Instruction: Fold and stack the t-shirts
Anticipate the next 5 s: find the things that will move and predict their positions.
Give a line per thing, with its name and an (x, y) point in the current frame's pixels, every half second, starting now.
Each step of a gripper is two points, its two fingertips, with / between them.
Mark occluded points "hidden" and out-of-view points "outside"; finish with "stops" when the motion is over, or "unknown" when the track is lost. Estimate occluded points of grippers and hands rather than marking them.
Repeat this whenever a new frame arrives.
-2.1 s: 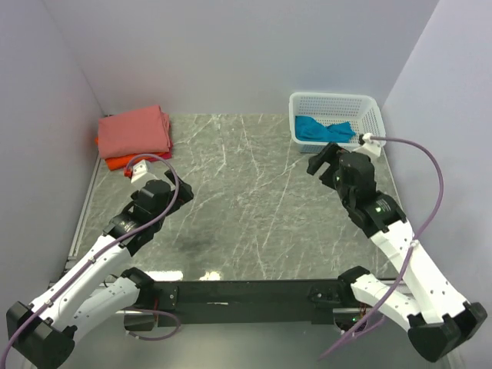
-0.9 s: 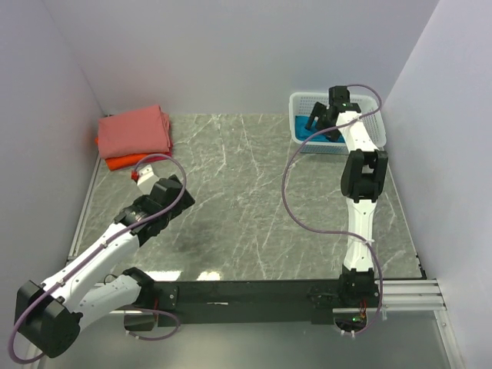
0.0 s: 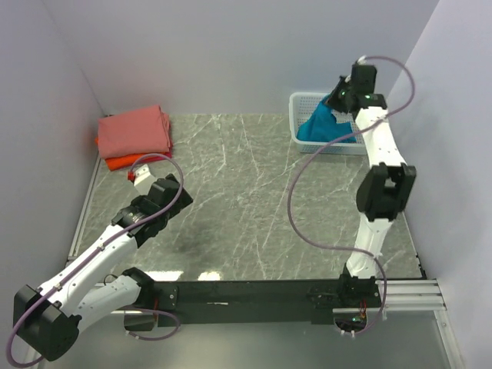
teal t-shirt: (324, 126) (294, 99) (259, 119) (242, 178) (254, 215) (251, 215) (240, 216) (231, 215) (231, 215) (221, 192) (221, 151)
robot's left gripper: (164, 210)/(186, 194) (163, 206)/(184, 190) (157, 206)/(178, 188) (153, 212)/(173, 193) (163, 235)/(184, 217) (176, 236)/(194, 222) (159, 220)/(159, 220) (147, 211)/(147, 211) (147, 211)/(147, 211) (136, 180)/(136, 180) (68, 153)/(68, 153)
robot's right gripper: (324, 102)/(324, 102) (301, 55)/(301, 55) (277, 39)/(277, 39) (307, 154)/(313, 157) (309, 182)/(326, 191) (306, 185)/(323, 192) (300, 175)/(316, 180) (279, 162)/(296, 165) (280, 169)/(288, 171) (295, 149)/(295, 149) (379, 106)/(379, 106)

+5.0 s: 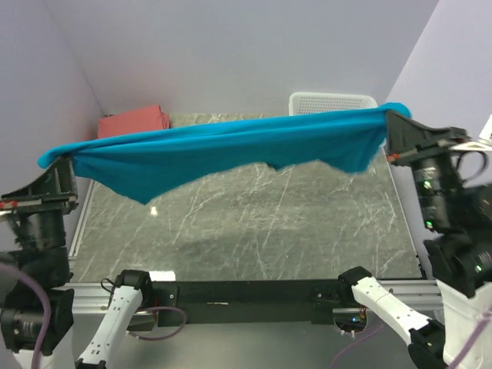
teal t-shirt: (221, 148) (240, 195) (241, 181) (241, 181) (241, 181) (241, 181) (241, 181) (241, 180) (240, 179) (238, 172) (239, 152)
robot's left gripper: (65, 152)/(65, 152) (120, 146)/(126, 136) (132, 184)/(147, 162) (136, 230)/(148, 206) (146, 231)/(156, 215) (147, 225)/(156, 213) (152, 217)/(152, 217) (148, 206)/(148, 206) (148, 206)/(148, 206) (145, 184)/(145, 184) (116, 119)/(116, 119)
robot's right gripper: (384, 106)/(384, 106) (326, 126)/(326, 126) (291, 150)/(314, 155) (279, 188)/(302, 191) (282, 195)/(305, 199) (284, 193)/(307, 197) (279, 205)/(302, 207) (274, 233)/(296, 233) (281, 233)/(288, 233) (291, 197)/(291, 197) (351, 115)/(351, 115)

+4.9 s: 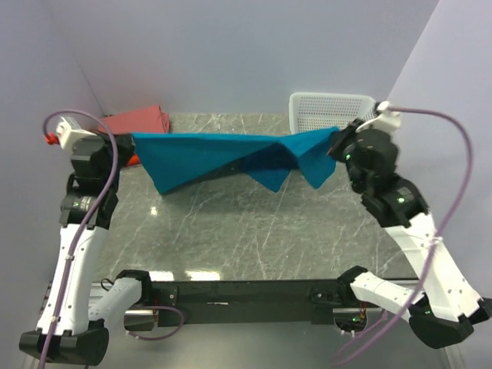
teal t-shirt: (234, 156) (254, 148) (260, 192) (237, 228) (232, 232) (229, 238) (228, 243) (227, 245) (227, 245) (227, 245) (233, 239)
robot's left gripper: (128, 135)/(128, 135) (72, 95)/(72, 95) (82, 86)/(82, 86) (152, 163)/(152, 163) (157, 161)/(157, 161) (145, 171)/(145, 171) (139, 194)/(139, 194) (134, 201)/(134, 201) (124, 206)/(137, 182) (149, 197)/(165, 179) (152, 199)/(167, 180)
robot's right gripper: (335, 133)/(335, 133) (422, 95)/(422, 95) (420, 100)/(420, 100) (295, 168)/(295, 168) (288, 165)/(288, 165) (292, 189)/(292, 189) (290, 215)/(290, 215) (289, 237)/(290, 237) (280, 220)/(300, 224) (282, 207)/(302, 212) (284, 195)/(301, 203)

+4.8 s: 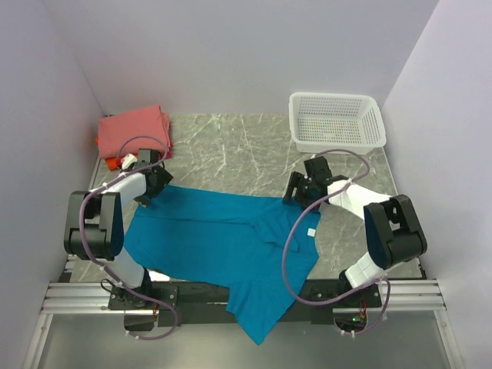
teal t-shirt: (228, 244) (242, 228) (244, 223) (244, 223) (244, 223) (244, 223) (244, 223) (245, 223) (245, 221) (244, 216) (246, 210)
robot's left gripper: (150, 200)/(166, 182) (161, 189)/(176, 171) (166, 183)/(181, 165) (136, 226)/(147, 202) (136, 249)/(143, 229) (141, 236)/(141, 236) (141, 235)/(141, 235) (141, 235)/(141, 235) (142, 235)/(142, 235) (140, 218)/(140, 218) (144, 200)/(144, 200)
robot's right gripper: (283, 202)/(302, 208) (293, 179)/(309, 188) (310, 169)/(328, 177) (324, 163)/(343, 173) (323, 167)/(342, 178) (317, 178)/(338, 187) (256, 283)/(269, 268) (265, 303)/(268, 297) (275, 283)/(275, 283) (283, 241)/(283, 241) (289, 202)/(289, 202)

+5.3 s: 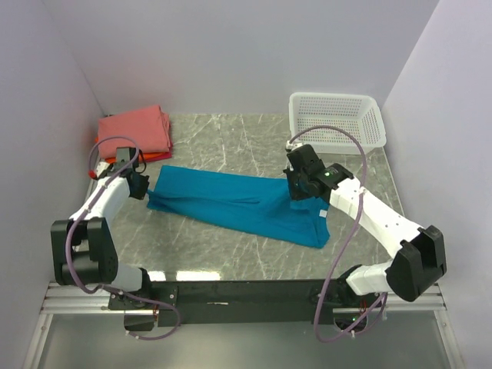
teal t-shirt: (248, 205) (247, 205) (247, 204) (240, 202) (221, 197) (221, 201) (221, 201) (229, 200) (238, 198) stops
robot's left gripper: (145, 190)/(145, 190) (140, 192)/(149, 172) (140, 183)/(152, 160) (167, 195)/(184, 178) (192, 248)/(213, 234) (202, 250)/(228, 242) (180, 241)/(203, 230) (204, 246)/(225, 235) (228, 259)/(251, 252) (210, 219)/(232, 208) (223, 197)/(244, 187)
robot's right gripper: (294, 194)/(294, 194) (290, 177)/(299, 175) (283, 186)/(304, 186) (273, 204)/(291, 207) (228, 148)/(243, 149) (233, 133)/(250, 133) (230, 179)/(249, 178) (237, 170)/(255, 171) (246, 146)/(263, 146) (254, 159)/(274, 157) (255, 260)/(266, 256)

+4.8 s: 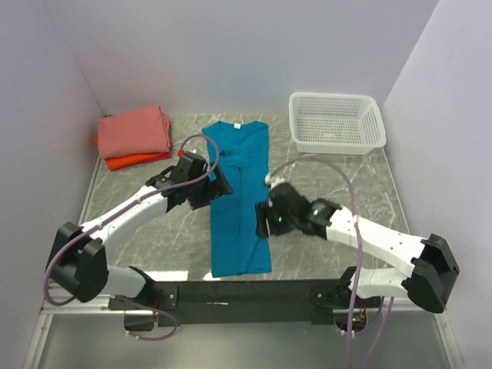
robot's left gripper: (211, 202)/(232, 191) (242, 199)/(263, 192) (244, 205)/(265, 199) (242, 207)/(263, 200) (242, 207)/(263, 201) (241, 206)/(262, 200) (241, 207)/(263, 200) (228, 211)/(251, 205) (202, 273)/(222, 265) (216, 273)/(220, 272) (219, 279)/(219, 279)
robot's right gripper: (257, 232)/(273, 228) (248, 263)/(258, 259) (250, 264)/(261, 261) (256, 266)/(261, 264) (259, 265)/(259, 265) (272, 269)/(272, 269) (265, 274)/(275, 272) (267, 258)/(279, 258) (268, 265)/(277, 265) (271, 270)/(277, 269) (272, 281)/(272, 281)

